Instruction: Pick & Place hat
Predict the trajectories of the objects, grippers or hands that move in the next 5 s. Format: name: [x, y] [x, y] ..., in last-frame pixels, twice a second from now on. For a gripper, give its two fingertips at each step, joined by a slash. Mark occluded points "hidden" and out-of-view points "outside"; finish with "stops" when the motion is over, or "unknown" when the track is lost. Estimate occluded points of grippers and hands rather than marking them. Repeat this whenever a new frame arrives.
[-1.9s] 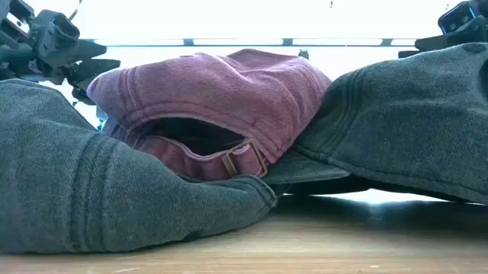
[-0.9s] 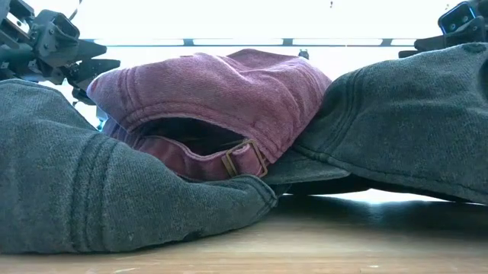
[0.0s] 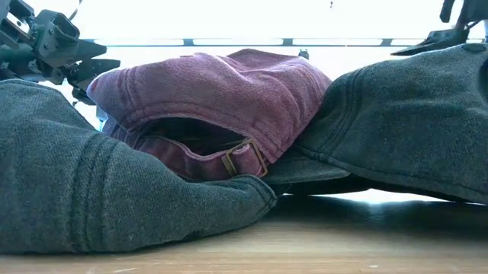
dark gray baseball cap: [400, 126] [400, 126] [400, 125] [398, 124] [397, 123] [394, 77] [350, 28] [341, 46] [332, 114] [330, 134] [329, 140]
maroon baseball cap: [210, 116] [210, 116] [210, 116] [209, 115] [208, 114] [223, 121] [234, 131] [236, 135] stops
dark gray baseball cap: [91, 180] [91, 180] [91, 180] [91, 180] [91, 180] [125, 166] [141, 159] stops
robot's left gripper: [114, 61]/[102, 49] [114, 61]/[102, 49] [114, 61]/[102, 50] [114, 61]/[102, 49] [114, 61]/[102, 49] [116, 61]/[104, 49] [116, 61]/[105, 49] [116, 60]/[105, 48] [115, 62]/[106, 45] [113, 64]/[108, 44] [124, 36]/[119, 19]
robot's right gripper: [390, 56]/[388, 69] [397, 45]/[398, 59] [469, 78]/[483, 95] [462, 126]/outside [479, 147]/[486, 158] [401, 49]/[401, 49] outside [329, 12]/[329, 12] [321, 77]/[321, 77] [298, 67]/[308, 72] [327, 42]/[340, 51]

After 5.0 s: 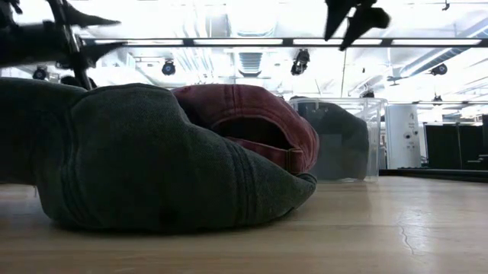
maroon baseball cap: [236, 135] [236, 135] [236, 135] [236, 135] [242, 142] [216, 19] [214, 91] [216, 135] [220, 135] stops
robot's left gripper: [124, 36]/[119, 19] [140, 51]/[142, 32] [167, 93]/[182, 77] [155, 136]/[182, 122] [175, 141]/[180, 138] outside [206, 68]/[206, 68] [221, 121]/[221, 122] [206, 54]/[216, 52] outside [137, 116]/[93, 69]
robot's right gripper: [327, 42]/[340, 51] [371, 45]/[384, 51] [391, 38]/[401, 44] [385, 48]/[394, 54] [378, 51]/[386, 57] [378, 51]/[386, 57] [376, 51]/[385, 57] [376, 51]/[386, 57] [379, 50]/[386, 56] [380, 55]/[381, 64] [389, 64]/[388, 72]

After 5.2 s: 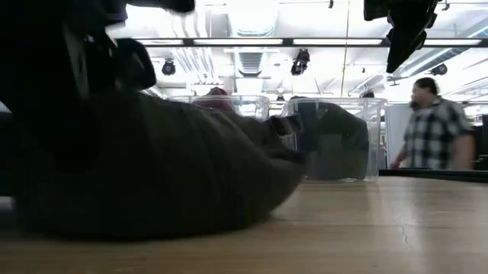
dark gray baseball cap: [329, 140] [329, 140] [329, 140] [329, 140] [330, 141] [332, 144] [332, 151] [332, 153] [333, 153] [330, 153] [326, 152]
dark gray baseball cap: [137, 164] [143, 167] [189, 102] [254, 13] [290, 34] [326, 98] [324, 125] [324, 127] [326, 122] [325, 124] [324, 127]
clear plastic bin: [330, 139] [330, 139] [330, 139] [330, 139] [330, 139] [332, 139] [336, 137] [339, 136] [341, 135] [336, 137] [330, 138]
robot's left gripper: [113, 159]/[88, 150] [129, 175]/[121, 175] outside outside outside [330, 53]/[330, 53] [322, 94]/[328, 89] [306, 36]/[316, 22] [247, 17]/[256, 2] [182, 52]/[188, 38] [172, 13]/outside
robot's right gripper: [389, 64]/[387, 72] [388, 63]/[386, 72] [407, 19]/[386, 39] outside outside outside [393, 4]/[392, 10] [385, 35]/[387, 41] [396, 51]/[396, 67] [347, 94]/[358, 105] [354, 10]/[354, 27]

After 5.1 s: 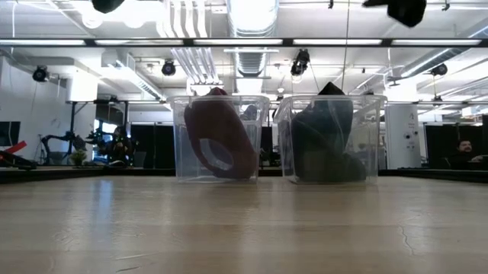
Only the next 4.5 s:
robot's left gripper: [171, 1]/outside [163, 18]/outside [123, 41]/[109, 22] [117, 54]/[104, 32] [102, 46]/[80, 36] [103, 52]/[83, 37] stops
robot's right gripper: outside/[363, 8] outside/[381, 15] [391, 53]/[388, 69] [390, 90]/[388, 102] [390, 92]/[388, 104] [390, 92]/[388, 104] [444, 20]/[417, 36] [419, 53]/[399, 64] stops

